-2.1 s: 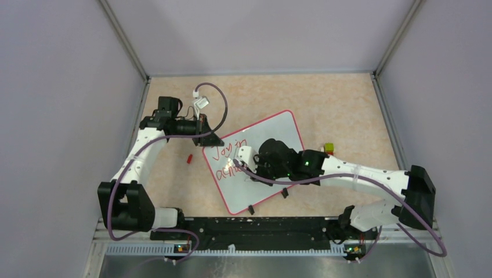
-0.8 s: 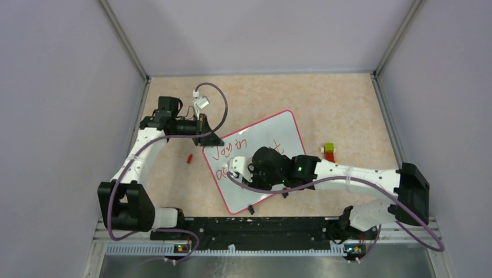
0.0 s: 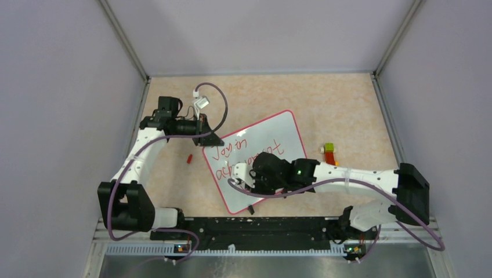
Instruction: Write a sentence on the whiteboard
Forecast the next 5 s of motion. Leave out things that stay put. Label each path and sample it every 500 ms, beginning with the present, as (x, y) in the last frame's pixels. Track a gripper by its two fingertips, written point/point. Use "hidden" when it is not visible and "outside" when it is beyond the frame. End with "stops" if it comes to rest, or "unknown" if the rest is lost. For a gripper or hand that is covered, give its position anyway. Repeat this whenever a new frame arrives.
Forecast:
robot's right gripper: (255, 190)/(255, 189) (249, 188)/(250, 186) (260, 180)/(260, 179) (259, 180)/(259, 179) (259, 186)/(259, 185) (260, 181)/(260, 180) (261, 179)/(261, 177) (265, 182)/(265, 181) (264, 175)/(264, 174) (268, 180)/(269, 179) (272, 177)/(272, 176)

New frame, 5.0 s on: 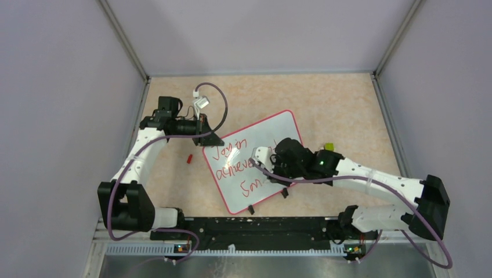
robot's right gripper: (271, 178)/(272, 177) (274, 173)/(275, 172) (272, 173)/(272, 172) (270, 178)/(271, 177) (274, 178)/(274, 176) (274, 172)/(275, 171) (277, 178)/(277, 176) (277, 170)/(277, 168) (279, 165)/(279, 163) (283, 176)/(283, 174) (283, 164)/(284, 163)

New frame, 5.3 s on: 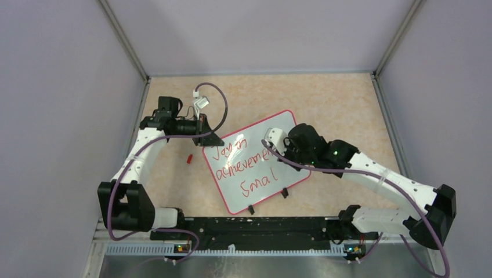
white marker pen: hidden hidden hidden hidden hidden hidden (307, 132) (309, 122) (310, 117) (310, 117) (306, 115)
robot's left gripper: (224, 143)/(224, 143) (224, 143)/(224, 143) (224, 143)/(224, 143) (224, 143)/(224, 143) (224, 143)/(224, 143) (211, 123)/(218, 129) (158, 113)/(169, 115) (174, 160)/(183, 163) (186, 164)/(191, 167) (187, 158)/(191, 160) (182, 152)/(182, 152)
robot's right gripper: (285, 159)/(285, 158) (289, 171)/(289, 170) (292, 170)/(292, 169) (294, 167)/(294, 166) (292, 165)/(293, 164) (286, 150)/(287, 149) (296, 131)/(297, 130) (306, 115)/(307, 114) stops

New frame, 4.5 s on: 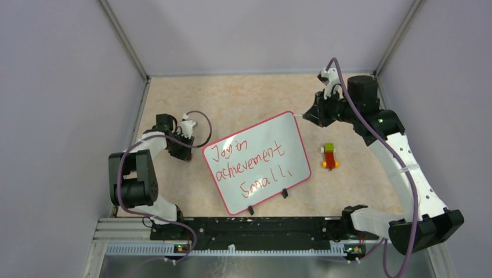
white marker pen: (310, 117) (306, 115) (302, 113) (292, 123) (285, 133) (280, 141) (278, 141) stops
red marker cap: hidden hidden (175, 90) (215, 107) (235, 128) (252, 145) (254, 146) (255, 146) (257, 147) (259, 148) (262, 145)
robot's left gripper: (187, 157)/(191, 159) (181, 150)/(181, 150) (174, 93)/(174, 93) (234, 126)/(234, 126) (248, 145)/(248, 145) (251, 147)/(251, 147) (253, 148)/(253, 148) (254, 148)/(254, 148) (258, 150)/(258, 150) (259, 151)/(259, 151) (263, 144)/(263, 146)
robot's right gripper: (305, 114)/(306, 114) (304, 113)/(305, 112) (299, 111)/(300, 110) (289, 125)/(290, 125) (283, 136)/(283, 136) (278, 140)/(278, 140) (277, 140)/(277, 140) (276, 141)/(276, 140) (273, 145)/(273, 144) (270, 145)/(270, 145) (275, 140)/(275, 140)

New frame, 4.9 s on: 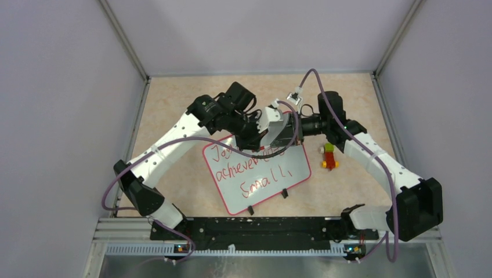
white marker pen: (274, 143) (278, 135) (278, 134) (276, 134) (273, 135) (269, 136) (241, 113) (184, 102) (172, 151) (181, 168) (181, 168)
red marker cap: (261, 148) (265, 138) (264, 137) hidden hidden hidden hidden hidden hidden (174, 180) (174, 180)
robot's left gripper: (260, 150)/(260, 150) (259, 116)/(264, 136) (255, 124)/(258, 140) (264, 136)/(265, 143) (263, 141)/(263, 143) (261, 144)/(261, 146) (244, 116)/(244, 117) (173, 118)/(173, 118) (173, 170)/(174, 170) (173, 179)/(177, 179) (170, 177)/(180, 179)
robot's right gripper: (271, 145)/(271, 144) (278, 134)/(279, 134) (277, 133)/(277, 133) (274, 134)/(274, 134) (271, 135)/(271, 135) (269, 137)/(269, 137) (285, 114)/(286, 111) (306, 107)/(312, 105) (311, 121)/(321, 116) (311, 125)/(322, 121) (311, 126)/(322, 122)

